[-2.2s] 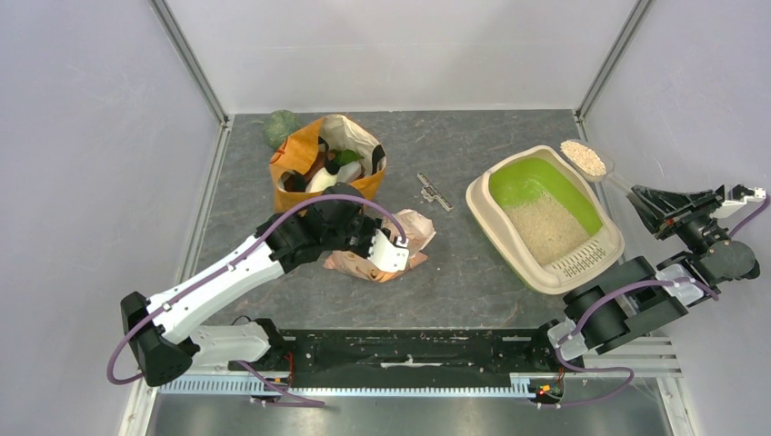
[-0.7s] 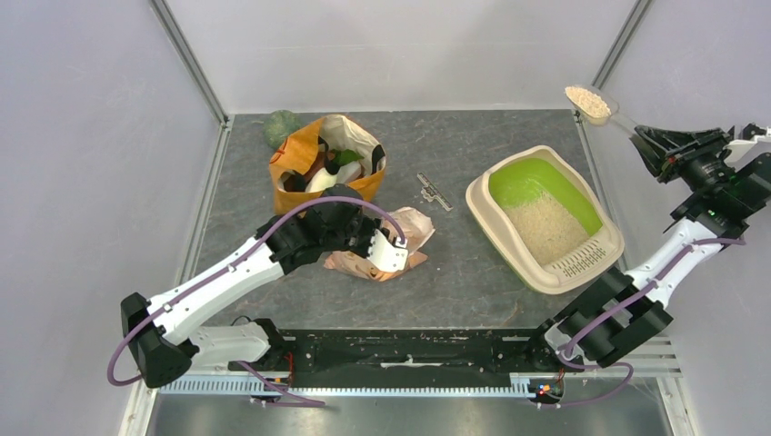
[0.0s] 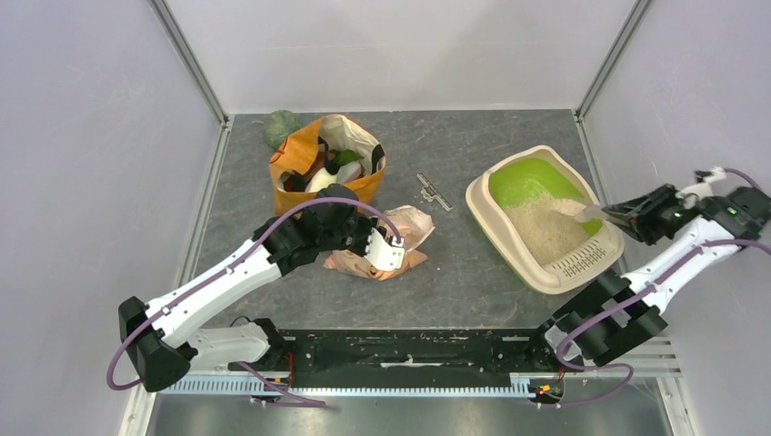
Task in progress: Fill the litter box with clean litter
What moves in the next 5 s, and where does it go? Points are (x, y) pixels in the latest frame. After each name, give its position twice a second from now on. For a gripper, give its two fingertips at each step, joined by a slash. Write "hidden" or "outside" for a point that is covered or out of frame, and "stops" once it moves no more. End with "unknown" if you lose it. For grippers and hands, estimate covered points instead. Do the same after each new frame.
clear plastic scoop: (571, 211) (542, 199) (520, 179) (513, 162) (500, 163) (448, 208) (423, 224) (404, 236) hidden hidden hidden
beige and green litter box: (545, 219) (542, 219) (537, 211) (531, 202) stops
robot's right gripper: (605, 209)/(608, 215) (559, 195)/(566, 198) (531, 168)/(537, 171) (527, 155)/(533, 157) (534, 158)/(539, 160) (479, 196)/(482, 197) (450, 215)/(455, 214) (417, 224)/(422, 221) (409, 227)/(413, 226) (407, 220)/(410, 223) (422, 217)/(425, 219)

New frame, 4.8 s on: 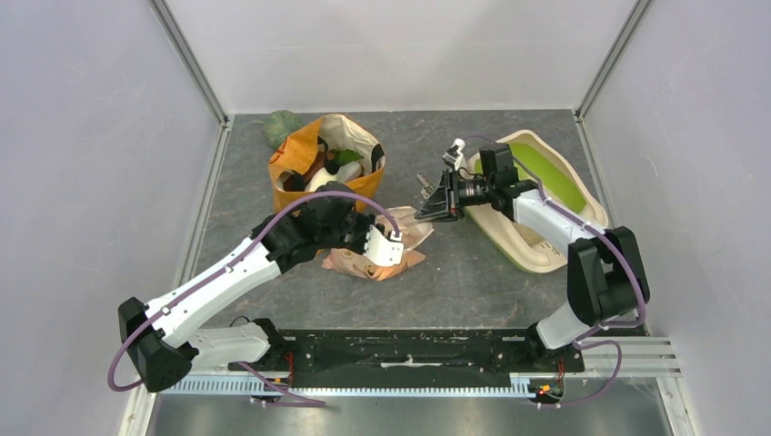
clear plastic scoop: hidden (405, 229) (410, 224) (416, 223) (423, 223) (436, 220) (455, 207) (474, 194) (500, 185) (533, 191) (555, 189)
robot's right gripper: (417, 216)/(419, 218) (428, 220)/(431, 223) (436, 216)/(438, 220) (439, 215)/(440, 219) (457, 216)/(458, 220) (472, 214)/(472, 219) (487, 216)/(487, 220) (500, 210)/(499, 215) (547, 181)/(545, 186) (569, 196)/(572, 201) (570, 187)/(577, 188)

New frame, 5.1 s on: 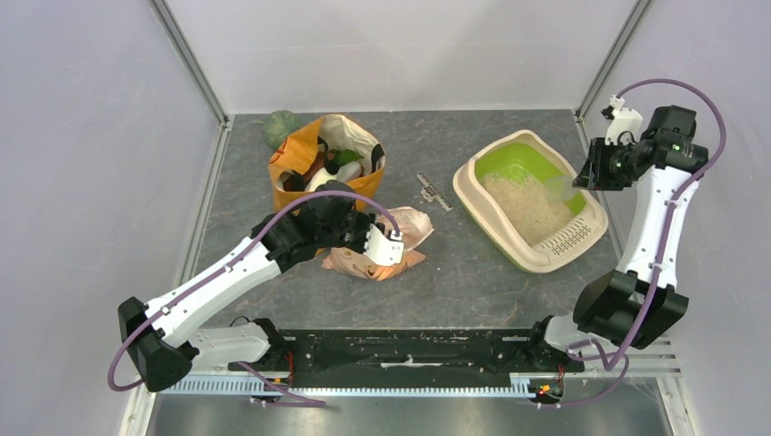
clear plastic scoop: (561, 188) (495, 205) (429, 221) (401, 235) hidden hidden hidden (398, 236) (408, 235) (418, 234) (428, 234)
robot's right gripper: (576, 183)/(584, 183) (514, 187)/(518, 188) (456, 209)/(459, 210) (411, 226)/(416, 225) (396, 228)/(399, 229) (396, 221)/(397, 224) (409, 216)/(410, 220) (416, 223)/(417, 227) (435, 226)/(436, 229) (447, 225)/(448, 228) (459, 225)/(460, 229)

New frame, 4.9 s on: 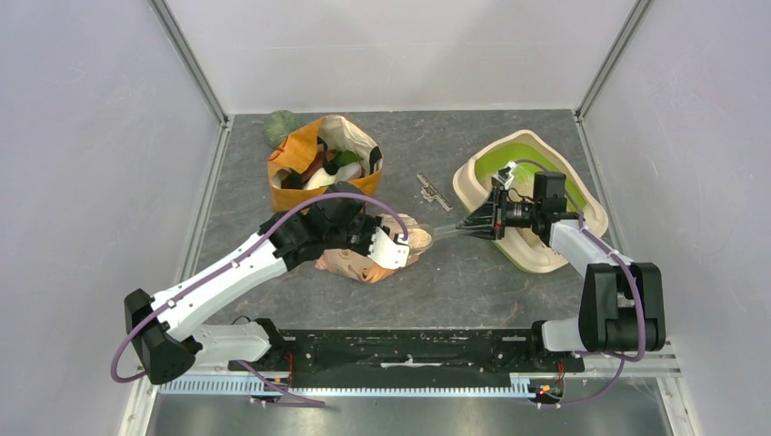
clear plastic scoop: (426, 235) (436, 231) (441, 231) (449, 224) (473, 202) (515, 187) (546, 187) (541, 186) (558, 185) (552, 180) (519, 198)
robot's right gripper: (457, 226)/(458, 230) (470, 222)/(470, 227) (478, 223)/(477, 227) (490, 217)/(489, 221) (516, 197)/(514, 202) (567, 190)/(565, 195) (589, 198)/(587, 202) (576, 187)/(579, 192) (571, 168)/(578, 170) (573, 176)/(580, 176) (549, 163)/(554, 165)

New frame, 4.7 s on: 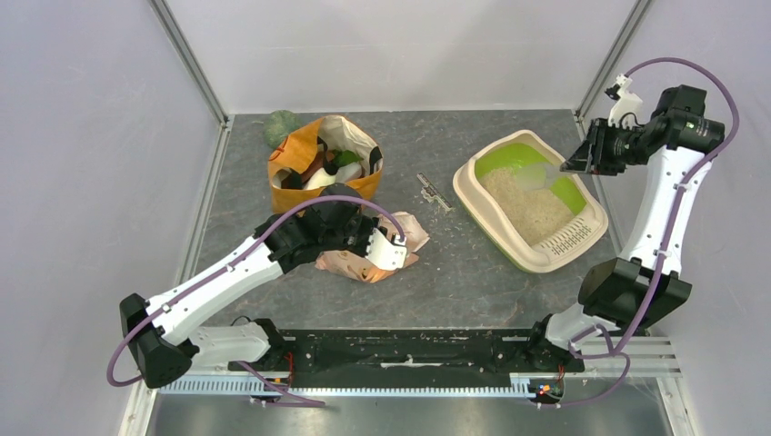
clear plastic scoop: (538, 175) (502, 219) (465, 263) (445, 283) (436, 284) (440, 278) stops
robot's left gripper: (374, 226)/(374, 226) (374, 226)/(374, 226) (374, 226)/(374, 226) (374, 227)/(374, 227) (373, 226)/(373, 226) (369, 224)/(369, 224) (359, 221)/(359, 221) (359, 222)/(359, 222) (358, 221)/(358, 221) (348, 223)/(348, 223) (345, 236)/(345, 236)
robot's right gripper: (563, 167)/(570, 168) (518, 188)/(522, 188) (482, 237)/(484, 236) (454, 257)/(457, 256) (445, 242)/(456, 236) (438, 224)/(452, 212) (435, 237)/(442, 217) (422, 249)/(426, 224) (417, 235)/(417, 235) stops

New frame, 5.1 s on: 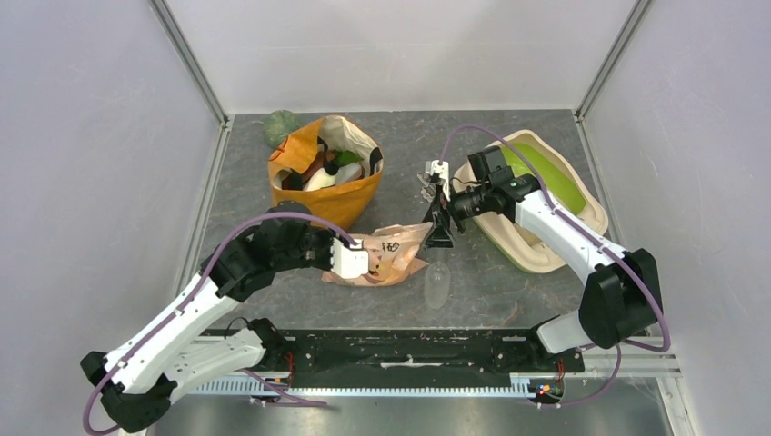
peach litter bag: (373, 254) (373, 255) (371, 254) (370, 251) (372, 251) (374, 252) (376, 252) (381, 258) (387, 267) stops
robot's left gripper: (344, 238)/(344, 238) (346, 234)/(346, 234) (345, 226)/(345, 226) (340, 216)/(346, 227) (340, 217)/(347, 228) (327, 208)/(340, 232) (362, 232)/(362, 269) (372, 244)/(369, 271) (367, 259)/(367, 259) (361, 263)/(361, 263) (361, 264)/(361, 264)
robot's right gripper: (421, 245)/(423, 223) (415, 253)/(422, 233) (410, 241)/(410, 241) (416, 249)/(416, 249) (418, 252)/(418, 252) (420, 255)/(420, 255) (420, 254)/(420, 254) (422, 255)/(422, 255) (425, 248)/(425, 248) (429, 248)/(430, 246) (444, 268)/(441, 239)

